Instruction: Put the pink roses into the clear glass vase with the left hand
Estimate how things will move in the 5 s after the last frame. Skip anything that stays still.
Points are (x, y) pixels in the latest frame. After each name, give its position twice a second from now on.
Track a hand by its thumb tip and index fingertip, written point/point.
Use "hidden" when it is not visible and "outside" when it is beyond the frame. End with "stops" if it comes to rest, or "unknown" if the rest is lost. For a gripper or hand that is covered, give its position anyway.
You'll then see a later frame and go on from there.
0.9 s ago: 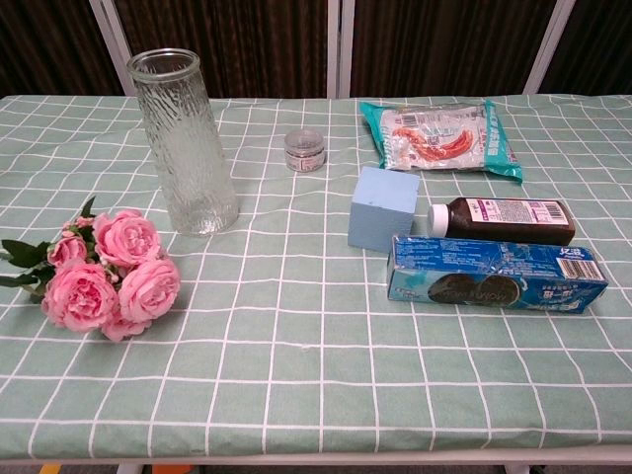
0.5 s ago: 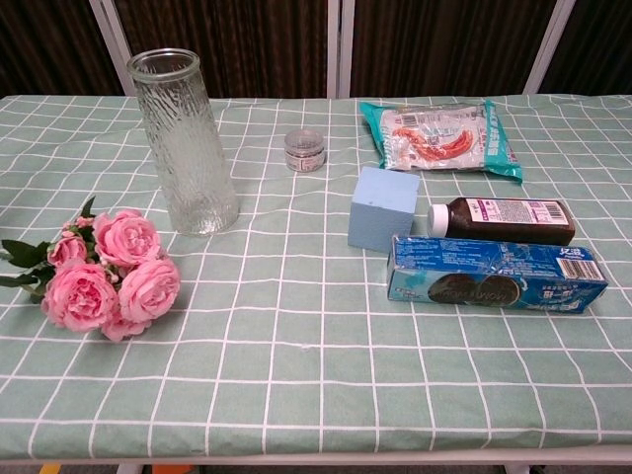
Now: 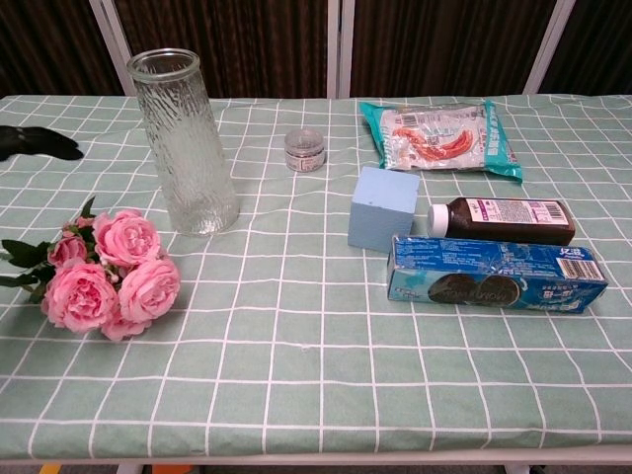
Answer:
pink rose bouquet: (95, 274) (95, 274) (94, 275) (92, 276) (71, 261) (18, 153) hidden hidden hidden (125, 13) (127, 19)
left robot hand: (0, 272)/(83, 156) (85, 319)/(180, 200) (92, 332)/(183, 224) (100, 333)/(170, 263) (112, 290)/(144, 245) (26, 181)/(47, 128) outside outside outside outside outside

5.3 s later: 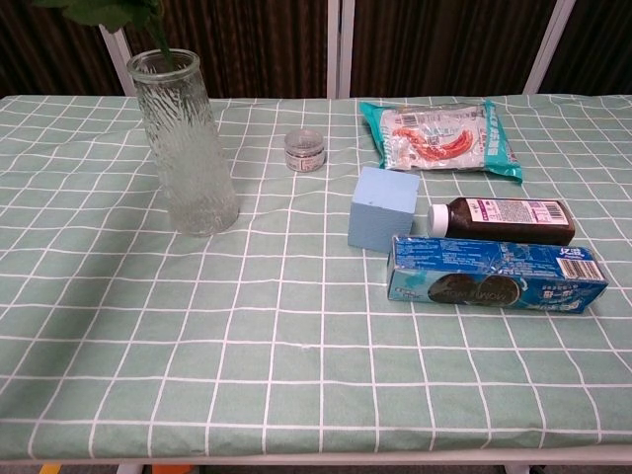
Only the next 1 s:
pink rose bouquet: (126, 16) (148, 45) (148, 45)

